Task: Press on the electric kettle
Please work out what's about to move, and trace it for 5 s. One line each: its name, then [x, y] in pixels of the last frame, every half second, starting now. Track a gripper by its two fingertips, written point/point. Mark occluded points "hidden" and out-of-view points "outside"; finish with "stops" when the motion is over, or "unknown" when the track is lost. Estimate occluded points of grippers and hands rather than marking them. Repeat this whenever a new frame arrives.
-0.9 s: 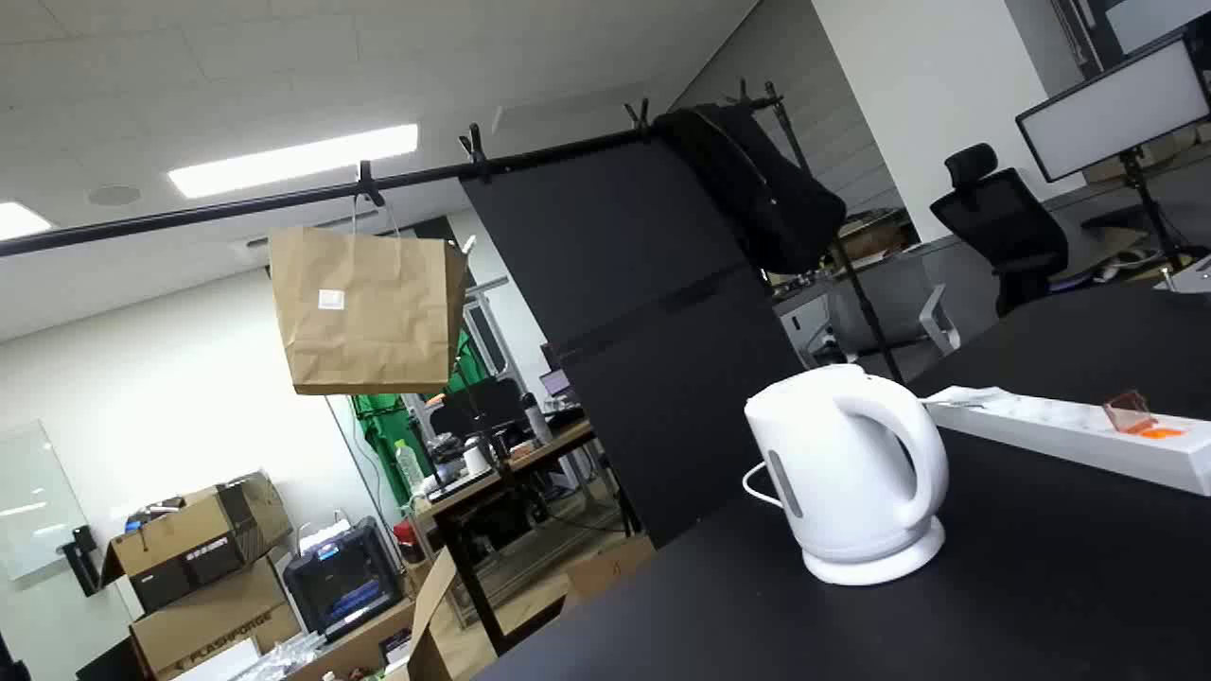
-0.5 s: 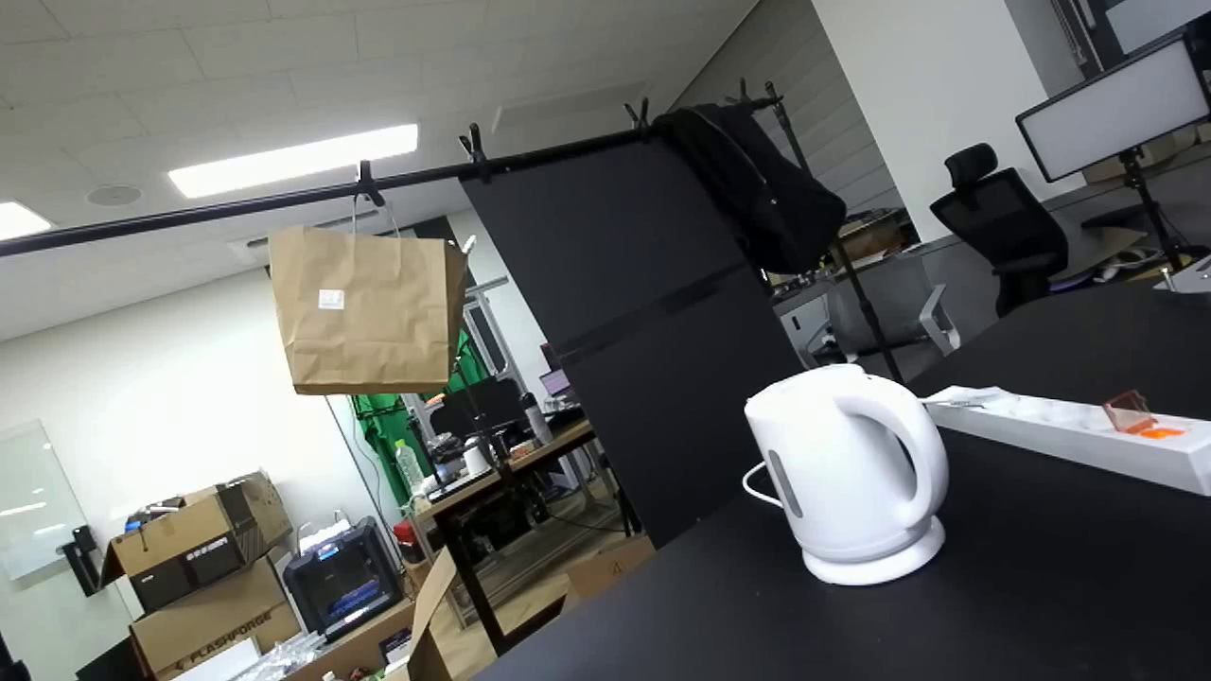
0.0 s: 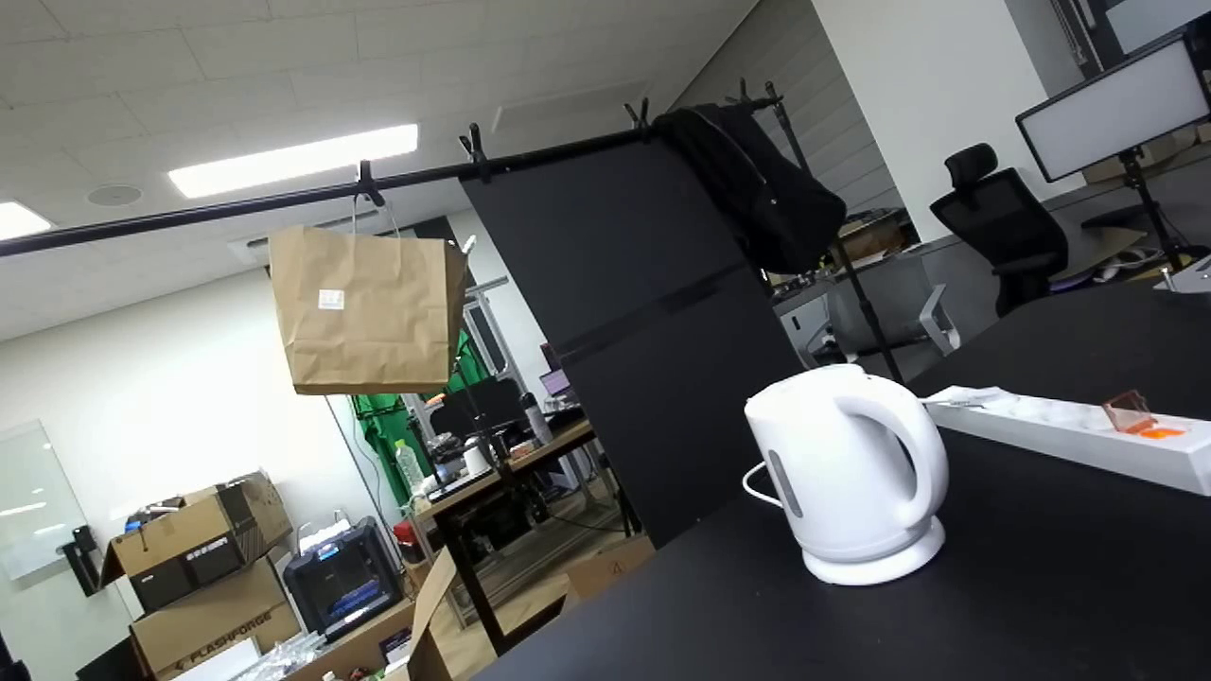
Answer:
gripper: outside outside outside [1038, 92]/[972, 93] [908, 180]/[883, 184] [853, 232]/[852, 232] [848, 236]/[847, 236] [855, 252]/[855, 252] [862, 301]/[861, 301] [855, 333]/[854, 334] [860, 360]/[860, 360]

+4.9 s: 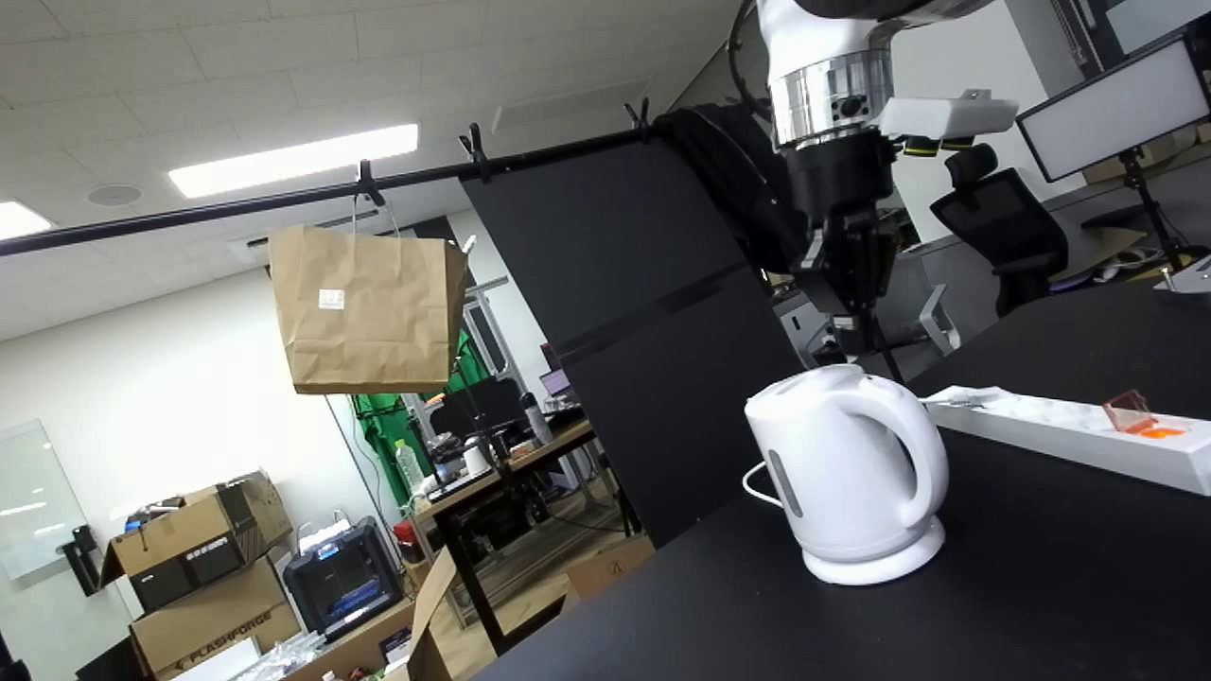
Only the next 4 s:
gripper: [859, 353]/[858, 353] [863, 374]/[863, 374] [859, 378]/[858, 378] [837, 382]/[837, 382] [803, 373]/[802, 374] [760, 328]/[758, 329] [780, 300]/[754, 314] [820, 277]/[775, 303] [834, 273]/[789, 299]

